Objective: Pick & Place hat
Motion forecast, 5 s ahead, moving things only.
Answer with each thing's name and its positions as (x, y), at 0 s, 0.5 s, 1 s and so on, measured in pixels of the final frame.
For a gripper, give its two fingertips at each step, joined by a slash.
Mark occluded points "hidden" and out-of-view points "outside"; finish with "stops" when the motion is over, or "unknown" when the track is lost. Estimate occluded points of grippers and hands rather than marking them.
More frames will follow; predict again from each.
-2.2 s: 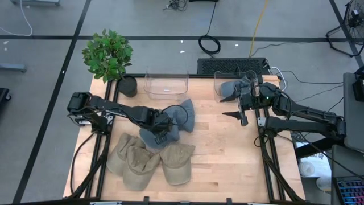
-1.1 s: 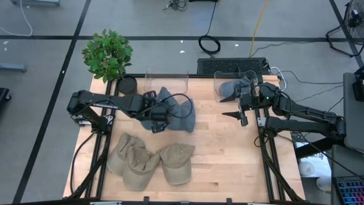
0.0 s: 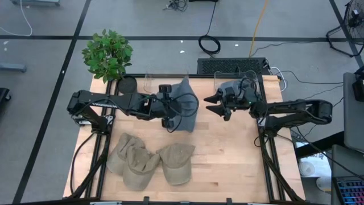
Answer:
blue denim cap: (179, 100) (181, 99) (181, 99) (181, 99) (182, 99) (182, 100) (185, 103) (191, 109) (194, 107) (200, 101) (215, 85)
robot's left gripper: (179, 102)/(179, 102) (180, 102)/(180, 103) (180, 102)/(180, 103) (180, 101)/(180, 101) (180, 101)/(180, 102) (181, 102)/(181, 103) (180, 101)/(181, 104) (178, 93)/(182, 105) (179, 93)/(182, 111) (166, 86)/(171, 103) (162, 84)/(168, 101)
robot's right gripper: (206, 106)/(204, 99) (202, 104)/(199, 96) (198, 109)/(194, 100) (195, 115)/(189, 106) (191, 109)/(189, 105) (190, 107)/(190, 107) (189, 108)/(189, 108) (189, 108)/(189, 108) (191, 101)/(191, 101) (201, 90)/(201, 90) (214, 75)/(214, 75)

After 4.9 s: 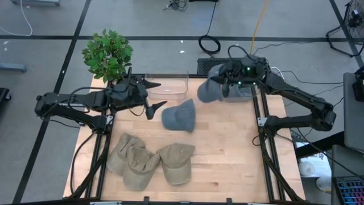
blue denim cap: (212, 86) (226, 79) (229, 79) (232, 80) (232, 81) (232, 83) stops
robot's right gripper: (211, 77)/(211, 77) (227, 64)/(227, 64) (233, 66)/(233, 66) (225, 77)/(225, 77) (222, 82)/(222, 82) (228, 81)/(228, 81) (240, 80)/(240, 80) (245, 85)/(245, 85) (243, 85)/(245, 84) (241, 81)/(249, 76) (226, 74)/(229, 72)

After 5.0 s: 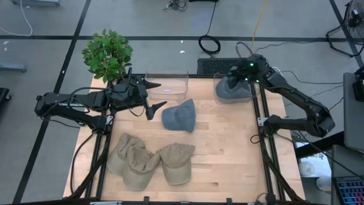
robot's right gripper: (226, 74)/(229, 72) (235, 85)/(235, 85) (236, 89)/(236, 89) (234, 81)/(234, 81) (229, 86)/(229, 86) (230, 86)/(230, 86) (235, 89)/(235, 89) (235, 97)/(235, 97) (235, 90)/(235, 90) (216, 94)/(216, 94) (209, 110)/(209, 110)

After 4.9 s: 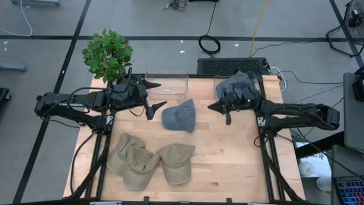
blue denim cap: (180, 116) (180, 116) (180, 116) (180, 116) (180, 116) (180, 116) (181, 116) (181, 115) (181, 114) (182, 111) (182, 107)
robot's left gripper: (162, 84)/(168, 101) (162, 83)/(168, 100) (162, 84)/(168, 99) (165, 105)/(171, 119) (177, 110)/(180, 124) (179, 108)/(183, 121) (180, 108)/(184, 121) (181, 112)/(183, 118) (182, 114)/(182, 115) (183, 113)/(183, 113) (179, 104)/(179, 104)
robot's right gripper: (208, 107)/(208, 107) (213, 113)/(213, 111) (213, 116)/(212, 110) (213, 116)/(212, 110) (213, 116)/(212, 110) (213, 116)/(212, 110) (213, 116)/(212, 110) (213, 116)/(212, 110) (213, 116)/(212, 110) (213, 116)/(212, 110) (212, 113)/(212, 107)

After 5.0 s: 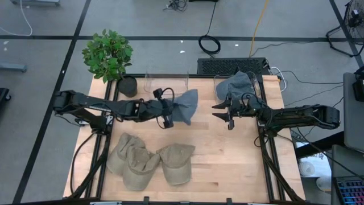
blue denim cap: (182, 107) (183, 106) (185, 106) (185, 106) (186, 105) (195, 102) (204, 99) (214, 94) (228, 81) (237, 70) (246, 59)
robot's left gripper: (179, 104)/(179, 104) (179, 100)/(179, 100) (180, 100)/(180, 100) (180, 100)/(180, 100) (180, 100)/(180, 100) (178, 98)/(180, 101) (175, 92)/(181, 103) stops
robot's right gripper: (212, 113)/(212, 107) (210, 110)/(210, 106) (200, 107)/(199, 103) (194, 105)/(192, 101) (193, 103)/(192, 100) (193, 104)/(193, 104) (198, 105)/(198, 105) (216, 82)/(216, 81) (225, 75)/(225, 75) (233, 58)/(233, 58) (245, 47)/(246, 47)

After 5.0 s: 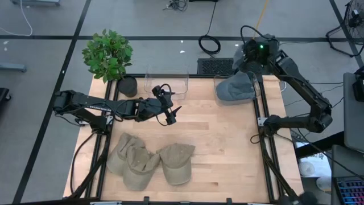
blue denim cap: (246, 59) (240, 72) (234, 84) (234, 86) stops
robot's right gripper: (245, 47)/(246, 47) (232, 62)/(233, 62) (234, 82)/(234, 82) (249, 75)/(250, 75) (237, 80)/(237, 80) (245, 82)/(247, 81) (246, 80)/(252, 74) (225, 80)/(226, 78) (227, 89)/(227, 89) (226, 83)/(226, 83) (216, 88)/(216, 88)

